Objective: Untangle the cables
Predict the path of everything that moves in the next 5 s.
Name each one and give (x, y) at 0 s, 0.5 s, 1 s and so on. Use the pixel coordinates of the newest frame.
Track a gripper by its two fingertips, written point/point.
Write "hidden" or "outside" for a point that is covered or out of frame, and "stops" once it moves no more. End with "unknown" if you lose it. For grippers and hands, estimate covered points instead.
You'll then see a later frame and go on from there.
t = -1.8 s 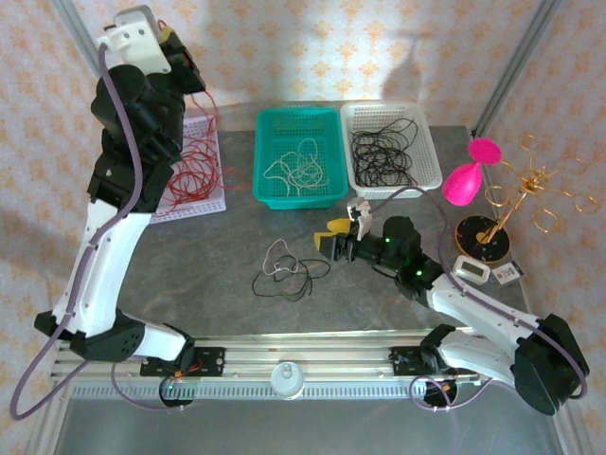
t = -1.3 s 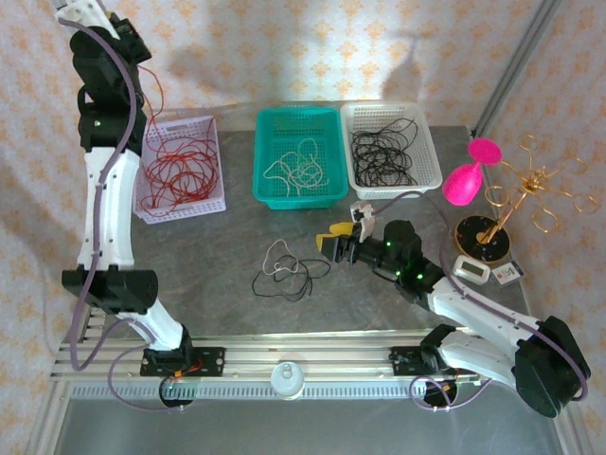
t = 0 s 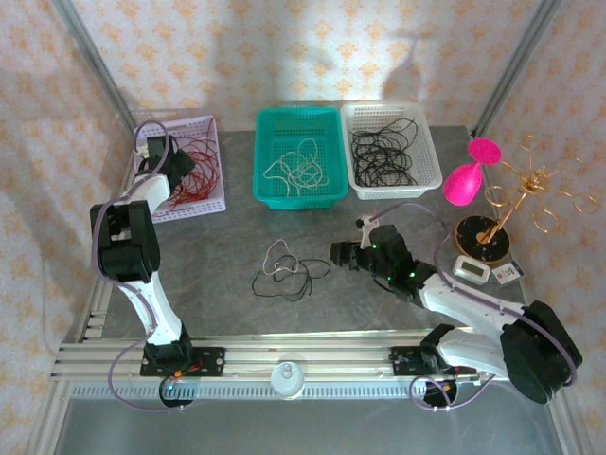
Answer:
black cable: (292, 278) (292, 278) (292, 278) (292, 279) (305, 246) (304, 230) (302, 214) (301, 190) (299, 183) (302, 200) (313, 209)
robot's left gripper: (165, 176)/(182, 161) (147, 183)/(172, 160) (147, 215)/(177, 195) (189, 220)/(214, 213) (269, 216)/(287, 229) (293, 227)/(297, 233) (299, 212)/(299, 212) (292, 174)/(292, 174) (275, 153)/(275, 153) (290, 179)/(290, 179) (288, 193)/(288, 193)
robot's right gripper: (332, 246)/(348, 245) (330, 257)/(345, 258) (321, 267)/(335, 270) (322, 260)/(323, 260) (317, 226)/(318, 226) (318, 227)/(318, 227) (309, 216)/(319, 211) (304, 208)/(310, 207) (325, 220)/(328, 219) (318, 210)/(336, 191) (307, 190)/(308, 189)

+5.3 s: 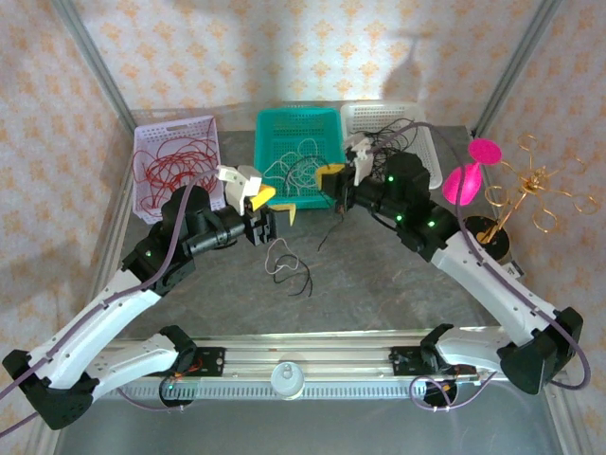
black cable: (317, 187) (389, 82) (379, 147) (380, 152) stops
black cable: (294, 274) (294, 274) (294, 274) (294, 274) (294, 274) (294, 274) (291, 276) (295, 263) (300, 246) (302, 230) (291, 218)
robot's left gripper: (274, 190)/(293, 206) (243, 211)/(266, 219) (242, 214)/(264, 222) (242, 214)/(264, 222) (242, 215)/(264, 222) (243, 216)/(265, 223) (243, 216)/(265, 223) (245, 217)/(265, 224) (276, 221)/(292, 240) (298, 227)/(300, 229) (295, 208)/(295, 208)
robot's right gripper: (318, 173)/(319, 172) (396, 94)/(397, 94) (378, 134)/(380, 135) (375, 143)/(389, 144) (348, 203)/(359, 204) (307, 297)/(321, 296) (307, 298)/(311, 298) (321, 258)/(321, 258) (321, 232)/(322, 232) (318, 229)/(318, 228) (329, 225)/(347, 216)

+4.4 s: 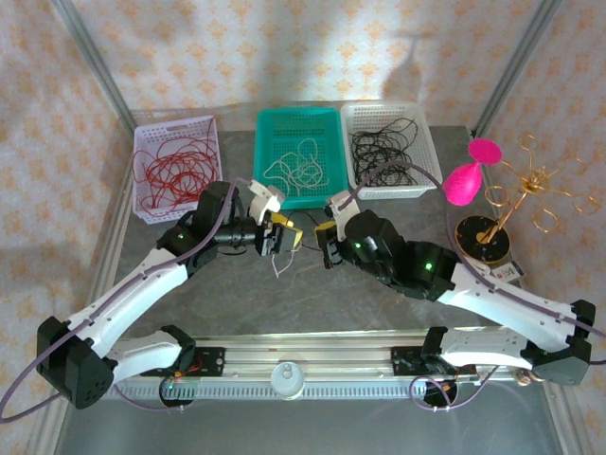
black cable: (304, 232) (293, 220) (282, 208) (279, 205) (273, 196) (262, 178) (251, 159) (253, 162) (268, 181) (273, 187) (294, 179)
white cable: (285, 255) (279, 253) (274, 251) (282, 256) (289, 265) (295, 275) (301, 285) stops
robot's left gripper: (292, 224)/(301, 233) (296, 211)/(296, 211) (289, 200)/(289, 200) (287, 199)/(287, 199) (285, 192)/(285, 192) (271, 176)/(271, 176) (255, 150)/(255, 150) (255, 144)/(255, 144) (279, 175)/(279, 175) (281, 177)/(281, 177) (269, 177)/(285, 181)
robot's right gripper: (319, 229)/(319, 228) (332, 219)/(352, 211) (293, 248)/(305, 233) (269, 231)/(280, 222) (257, 241)/(264, 235) (272, 252)/(273, 251) (286, 259)/(290, 257) (294, 245)/(309, 238) (281, 209)/(293, 190) (269, 212)/(269, 210) (288, 199)/(289, 199)

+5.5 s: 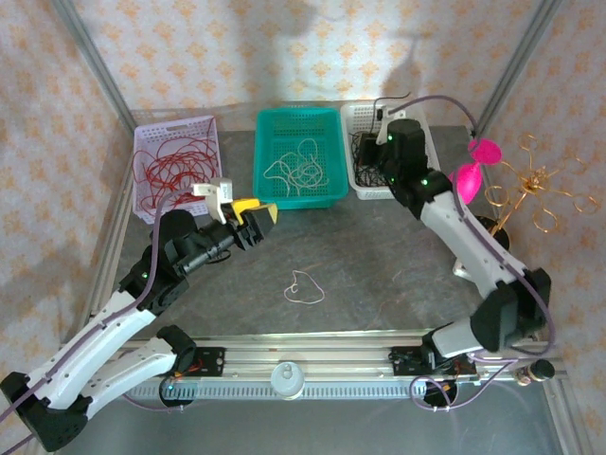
black cable: (377, 131) (375, 138) (373, 146) (371, 152) stops
white cable: (303, 289) (303, 289) (303, 289) (303, 289) (303, 289) (303, 289) (302, 278) (301, 265) (300, 253) (299, 249) (299, 242)
robot's left gripper: (259, 201)/(275, 206) (256, 210)/(271, 214) (259, 212)/(275, 216) (258, 226)/(275, 228) (257, 250)/(272, 250) (259, 249)/(271, 249) (257, 251)/(269, 251) (276, 258)/(287, 260) (286, 254)/(296, 257) (287, 244)/(287, 244) (291, 254)/(291, 254)
robot's right gripper: (364, 137)/(365, 137) (373, 136)/(373, 136) (361, 161)/(370, 161) (350, 135)/(367, 135) (338, 223)/(351, 221) (307, 283)/(319, 279) (309, 283)/(309, 283) (309, 249)/(310, 248) (311, 247)/(311, 247) (310, 247)/(311, 247) (312, 241)/(321, 238)

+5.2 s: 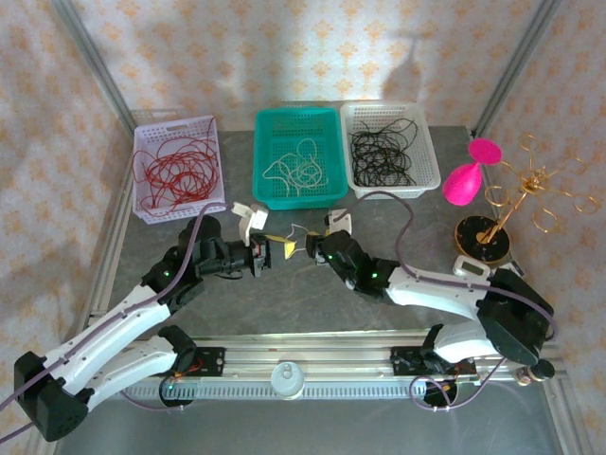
white cable: (300, 239) (304, 217) (299, 175) (302, 183) (304, 184) (304, 180) (304, 182) (306, 185) (310, 188) (308, 178) (295, 149)
robot's left gripper: (293, 245)/(293, 245) (292, 232)/(292, 232) (283, 185)/(283, 185) (290, 180)/(290, 180) (291, 182)/(291, 182) (292, 185)/(292, 185) (291, 186)/(291, 186) (290, 184)/(290, 184) (288, 158)/(288, 158) (294, 149)/(294, 149) (291, 133)/(291, 133)
robot's right gripper: (312, 234)/(327, 232) (309, 223)/(321, 225) (322, 242)/(322, 242) (323, 230)/(332, 231) (300, 230)/(312, 223) (294, 208)/(304, 206) (288, 208)/(293, 212) (296, 215)/(296, 216) (311, 233)/(311, 233) (335, 236)/(335, 236) (342, 233)/(344, 232)

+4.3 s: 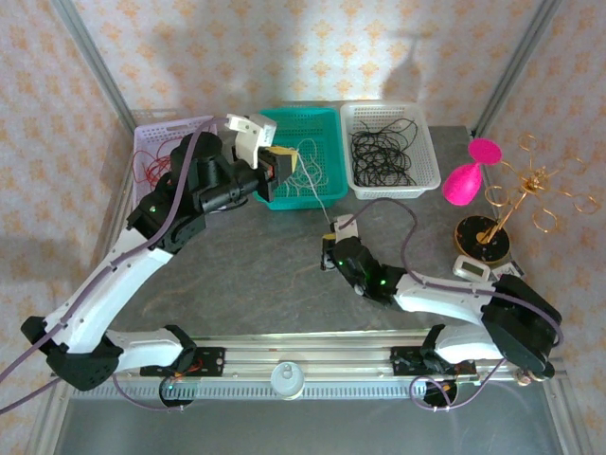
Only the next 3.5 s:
white cable: (312, 190) (300, 161) (288, 132) (291, 133) (301, 152) (300, 166) stops
robot's left gripper: (294, 153)/(294, 153) (291, 142)/(291, 142) (281, 92)/(281, 92) (296, 85)/(296, 85) (309, 118)/(310, 118) (284, 140)/(304, 141) (217, 193)/(242, 192) (176, 222)/(204, 216)
robot's right gripper: (327, 237)/(328, 237) (340, 233)/(340, 233) (344, 238)/(357, 234) (369, 219)/(385, 219) (380, 219)/(401, 219) (405, 219)/(431, 223) (405, 221)/(430, 224) (407, 213)/(434, 216)

